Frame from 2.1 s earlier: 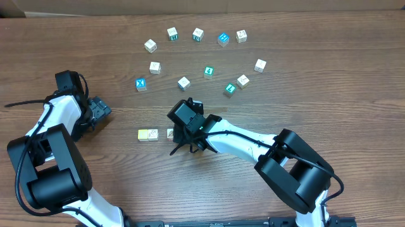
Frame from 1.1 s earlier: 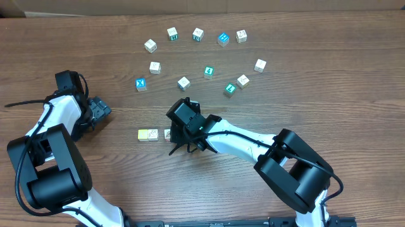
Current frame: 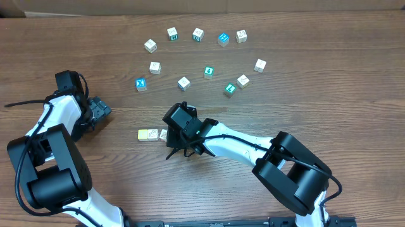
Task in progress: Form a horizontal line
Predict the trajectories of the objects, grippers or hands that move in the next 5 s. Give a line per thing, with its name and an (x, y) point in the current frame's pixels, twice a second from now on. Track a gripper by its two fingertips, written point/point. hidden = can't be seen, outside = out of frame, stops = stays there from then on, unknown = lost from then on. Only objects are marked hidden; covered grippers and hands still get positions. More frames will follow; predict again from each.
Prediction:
robot's right gripper: (175, 138)/(175, 138) (172, 135)/(172, 135) (172, 134)/(172, 134) (171, 132)/(172, 132) (176, 131)/(176, 131) (181, 129)/(181, 129) (192, 124)/(192, 124) (206, 119)/(207, 119) (206, 114)/(231, 117) stops

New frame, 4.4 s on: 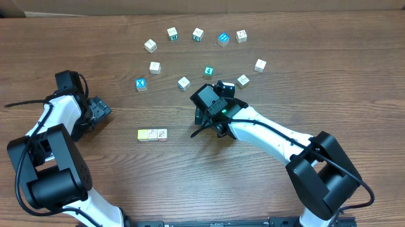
robot's right gripper: (204, 113)/(233, 116) (204, 113)/(233, 116) (205, 114)/(233, 117) (218, 115)/(222, 115) (220, 115)/(220, 115) (205, 113)/(234, 116) (205, 112)/(233, 116) (217, 103)/(247, 107) (239, 72)/(250, 75) (237, 75)/(246, 76) (236, 80)/(253, 83)

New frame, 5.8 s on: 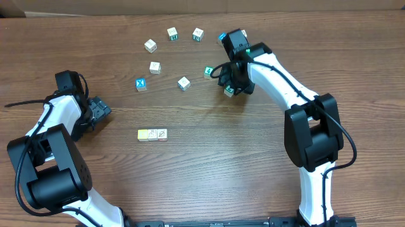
robot's right gripper: (224, 83)/(241, 88) (226, 89)/(232, 91) (236, 90)/(241, 91) (245, 73)/(250, 75) (217, 90)/(222, 91) (198, 98)/(204, 98) (183, 104)/(189, 103) (182, 100)/(187, 100) (178, 87)/(183, 86) (189, 94)/(194, 93) (210, 81)/(215, 81)

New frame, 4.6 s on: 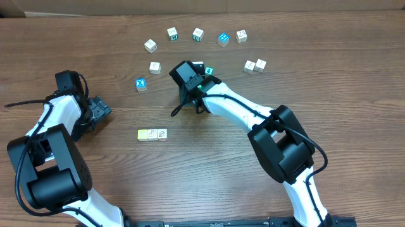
green letter block: hidden hidden hidden (212, 103) (213, 108) (211, 110) (206, 114) (206, 117) (199, 122) (195, 125) hidden
robot's right gripper: (193, 94)/(198, 94) (214, 77)/(219, 78) (215, 91)/(220, 91) (210, 103)/(215, 104) (211, 108)/(216, 109) (209, 109)/(214, 110) (205, 114)/(210, 114) (204, 117)/(209, 117) (198, 122)/(203, 121) (193, 126)/(198, 126) (193, 126)/(198, 126)

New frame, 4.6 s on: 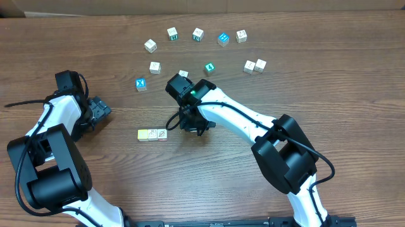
robot's right gripper: (193, 126)/(198, 126) (193, 126)/(199, 126) (192, 127)/(197, 127) (191, 127)/(199, 127) (188, 128)/(203, 127) (189, 126)/(200, 125) (191, 124)/(199, 124) (191, 124)/(197, 124) (189, 126)/(195, 126) (183, 127)/(199, 126) (179, 121)/(201, 120)

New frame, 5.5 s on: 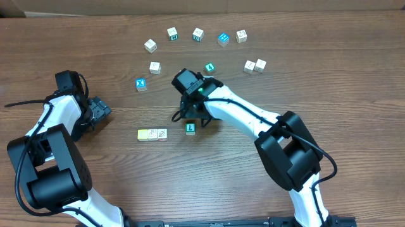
robot's right gripper: (190, 111)/(217, 112) (202, 111)/(211, 112) (207, 112)/(207, 112) (207, 113)/(207, 113) (210, 115)/(211, 115) (206, 115)/(206, 115) (197, 121)/(197, 121) (196, 123)/(197, 123) (198, 125)/(199, 125) stops

